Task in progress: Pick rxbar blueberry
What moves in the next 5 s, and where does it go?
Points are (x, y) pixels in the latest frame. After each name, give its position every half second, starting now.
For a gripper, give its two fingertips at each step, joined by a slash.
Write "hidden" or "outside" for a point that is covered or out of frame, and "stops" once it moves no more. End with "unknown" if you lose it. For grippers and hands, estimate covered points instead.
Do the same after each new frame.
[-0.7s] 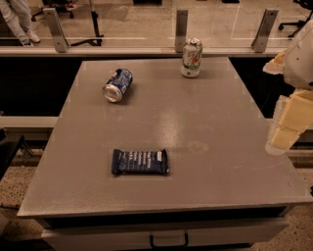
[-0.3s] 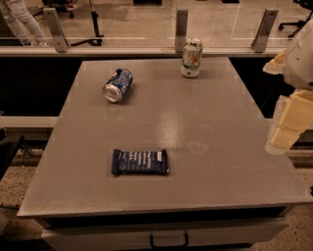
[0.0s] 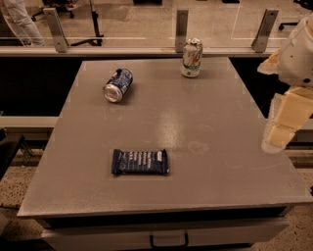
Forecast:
dark blue RXBAR snack bar: (140, 162) (140, 162) (140, 162) (140, 162) (140, 162) (140, 162) (140, 162) (139, 166) (139, 169) (140, 164) (142, 144)
robot gripper with yellow fingers: (270, 149)/(259, 69) (241, 151)/(233, 76) (208, 162)/(202, 88) (177, 177)/(172, 103) (156, 194)/(149, 118) (150, 200)/(142, 126) (147, 195)/(140, 138) (144, 186)/(139, 152) (144, 181)/(139, 156) (145, 176)/(140, 152) (147, 155)/(143, 133)

